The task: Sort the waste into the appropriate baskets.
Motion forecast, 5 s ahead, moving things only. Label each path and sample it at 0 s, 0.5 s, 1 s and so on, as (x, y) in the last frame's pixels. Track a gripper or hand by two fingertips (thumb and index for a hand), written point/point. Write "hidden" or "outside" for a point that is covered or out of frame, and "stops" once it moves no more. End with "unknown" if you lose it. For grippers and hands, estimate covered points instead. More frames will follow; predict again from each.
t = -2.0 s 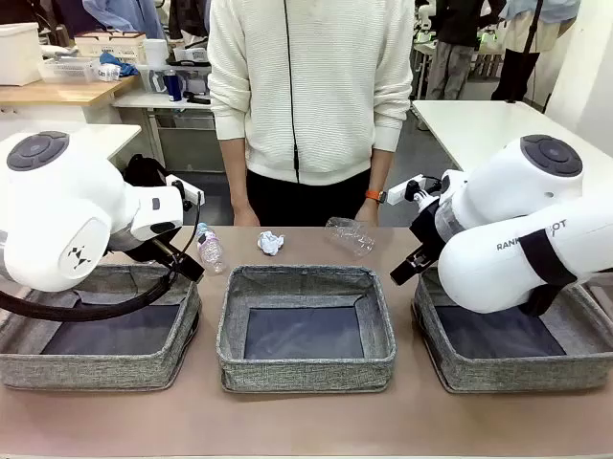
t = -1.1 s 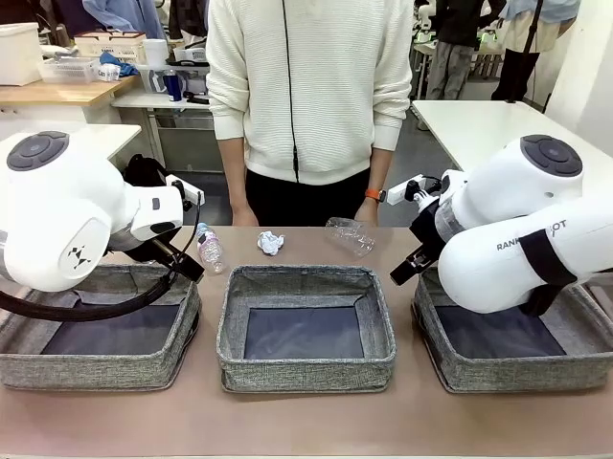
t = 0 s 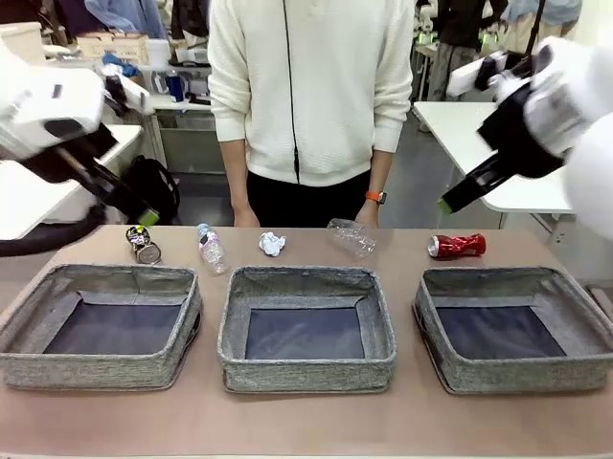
hand on the left: (257, 235)/(246, 249) (257, 235)/(246, 249) (257, 235)/(246, 249) (253, 231)/(242, 243) (232, 208)/(221, 215) (207, 193)/(187, 202) (194, 199)/(162, 212) stops
robot's left gripper: (147, 222)/(115, 194) (142, 228)/(112, 202) (67, 226)/(91, 230) outside/(14, 225) outside outside outside outside outside/(4, 245) (113, 209)/(85, 221) (119, 194)/(86, 205)
robot's right gripper: (482, 177)/(442, 204) (485, 191)/(445, 215) (472, 203)/(449, 181) (541, 168)/(554, 112) (606, 230)/outside (590, 208)/(605, 163) stops

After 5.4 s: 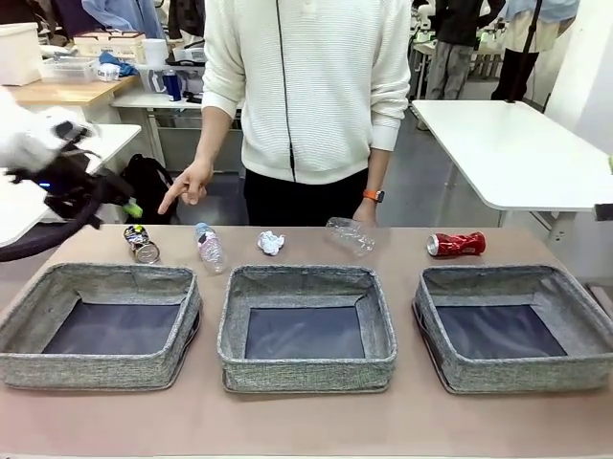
black Pepsi can: (142, 245) (142, 245) (141, 245) (139, 246) (135, 246) (133, 246) (110, 217) (85, 209) (63, 219) (41, 229) (144, 153)
hand on the left: (193, 199)/(159, 212) (194, 200)/(161, 213) (195, 200)/(162, 214) (195, 200)/(163, 214) (194, 199)/(163, 214) (193, 200)/(161, 213) (193, 199)/(167, 209) (203, 207)/(182, 216) (219, 221)/(203, 231) (235, 234)/(224, 247) (236, 235)/(226, 248)
robot's left gripper: (133, 213)/(97, 223) (146, 217)/(109, 228) (152, 235)/(116, 247) (151, 245)/(121, 254) (136, 251)/(129, 253) (139, 249)/(126, 252) (126, 227)/(112, 231) (67, 212)/(51, 220) (41, 253)/(25, 259) (57, 235)/(39, 241) (182, 157)/(154, 162)

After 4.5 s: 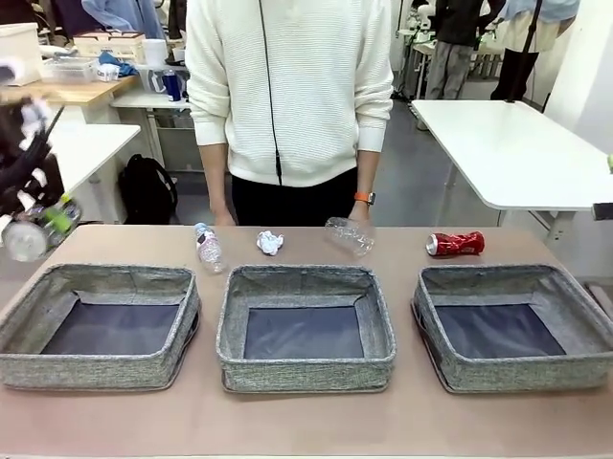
black Pepsi can: (41, 229) (144, 153) (244, 71) (286, 33) (298, 62) (303, 65) (302, 62) (302, 60) (302, 59) (316, 69) (387, 130)
hand on the left: (235, 234)/(224, 247) (236, 235)/(226, 248) (249, 234)/(238, 247) (260, 234)/(250, 247) stops
hand on the right: (347, 235)/(354, 249) (347, 236)/(355, 249) (355, 235)/(362, 249) (362, 236)/(368, 249) (364, 236)/(370, 250) (364, 232)/(369, 244) (365, 213)/(364, 219) (398, 201)/(415, 212) (421, 202)/(459, 223) (422, 204)/(465, 228) (424, 204)/(466, 228)
robot's left gripper: (57, 235)/(39, 241) (182, 157)/(154, 162) (290, 70)/(262, 75) (305, 44)/(276, 50) (315, 77)/(287, 82) (318, 71)/(290, 77) (319, 72)/(291, 78) (320, 72)/(291, 77) (320, 72)/(291, 77) (320, 72)/(292, 77) (409, 132)/(382, 136)
robot's right gripper: (594, 211)/(608, 165) (594, 211)/(609, 164) (594, 211)/(609, 164) (594, 211)/(609, 164) (594, 211)/(609, 164) (594, 211)/(609, 164) (594, 211)/(609, 164) (594, 211)/(609, 164) (594, 211)/(609, 164) (595, 211)/(610, 165) outside

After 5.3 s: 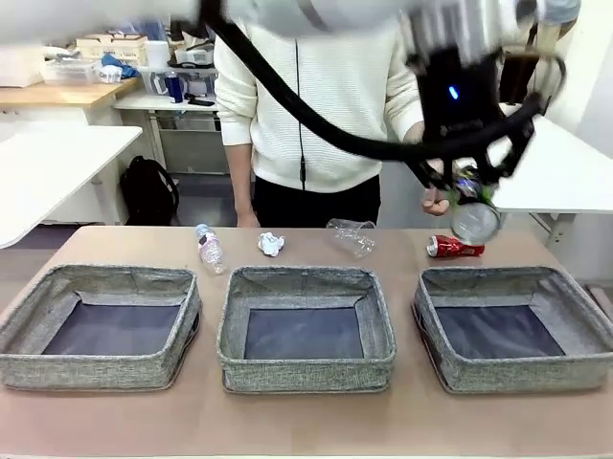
black Pepsi can: (472, 206) (508, 273) (502, 304) (468, 328) (474, 311) stops
hand on the left: (259, 235)/(248, 248) (258, 235)/(247, 248) outside outside outside outside (232, 234)/(222, 246) (232, 233)/(221, 246) (239, 235)/(228, 247) (248, 235)/(238, 247) (258, 234)/(248, 247)
hand on the right: (425, 205)/(466, 229) (428, 203)/(469, 227) (430, 203)/(472, 227) (427, 203)/(464, 224) (413, 205)/(431, 218) (374, 223)/(386, 237) (349, 234)/(358, 247) (349, 234)/(357, 247) (353, 236)/(361, 249) (358, 237)/(366, 250) (363, 238)/(370, 251)
robot's left gripper: (487, 201)/(460, 203) (523, 266)/(499, 265) (521, 294)/(496, 290) (528, 287)/(482, 280) (539, 285)/(474, 275) (427, 265)/(366, 230) (335, 231)/(287, 196) (251, 187)/(192, 168) (239, 146)/(178, 184) (175, 143)/(153, 211) (120, 134)/(112, 206)
robot's right gripper: outside outside outside outside outside outside outside (581, 240)/(578, 197) (503, 206)/(495, 148) (499, 182)/(491, 114) (571, 166)/(569, 94)

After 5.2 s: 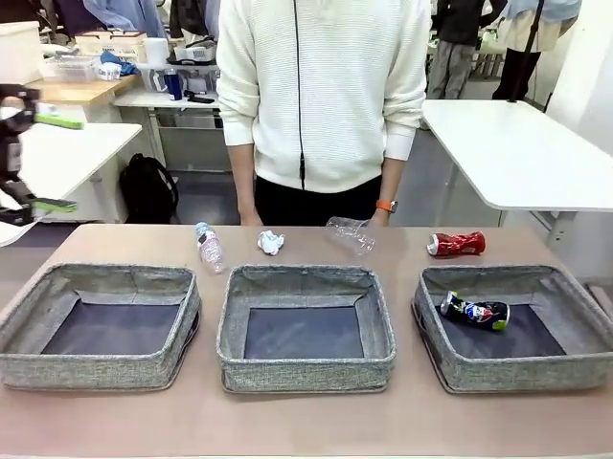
hand on the right: (365, 238)/(372, 251) (366, 238)/(372, 251) (367, 238)/(373, 251) (374, 227)/(385, 241) (397, 187)/(431, 205) (395, 187)/(435, 208) stops
robot's left gripper: (75, 131)/(71, 205) (57, 131)/(57, 206) (64, 130)/(62, 205) stops
robot's right gripper: outside (608, 161)/(611, 89) (607, 161)/(611, 89) (607, 161)/(611, 89) (607, 161)/(611, 89) (607, 161)/(611, 89) (603, 177)/(596, 112) (592, 210)/(551, 174) (557, 225)/(521, 220) (537, 199)/(513, 208) (509, 195)/(499, 211)

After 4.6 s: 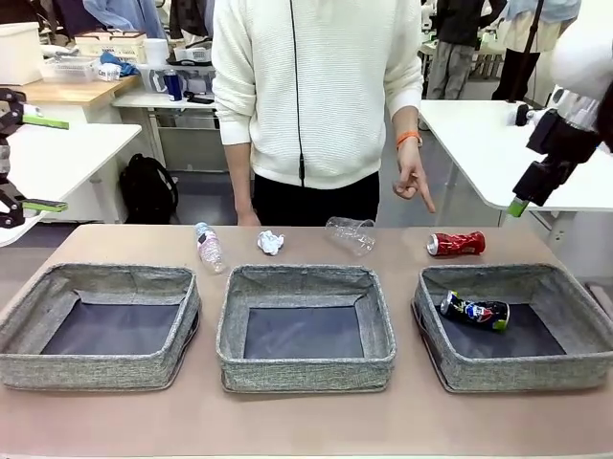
red cola can: (456, 245) (456, 245) (456, 245) (456, 245) (456, 245) (457, 247) (459, 246) (461, 243) (469, 223) (479, 200) (488, 177)
hand on the left: (260, 234)/(249, 247) (259, 234)/(248, 247) (259, 234)/(248, 247) (259, 234)/(248, 247) (259, 234)/(248, 247) (259, 234)/(248, 247) (256, 234)/(246, 247) (253, 234)/(242, 247) (247, 235)/(236, 247) (241, 235)/(230, 247) (235, 235)/(224, 248)
hand on the right: (395, 187)/(434, 212) (394, 188)/(433, 212) (394, 188)/(431, 213) (394, 188)/(430, 214) (393, 188)/(429, 215) (392, 188)/(428, 215) (392, 189)/(424, 214) (392, 190)/(420, 212) (380, 203)/(402, 222) (366, 220)/(380, 236) (351, 236)/(359, 250)
robot's right gripper: (537, 201)/(513, 210) (499, 198)/(493, 215) (474, 215)/(479, 232) (459, 232)/(468, 248) (457, 238)/(466, 253) (459, 242)/(465, 252) (461, 244)/(464, 250) (462, 243)/(466, 248) (493, 198)/(491, 201) (500, 192)/(494, 196) (491, 175)/(483, 178)

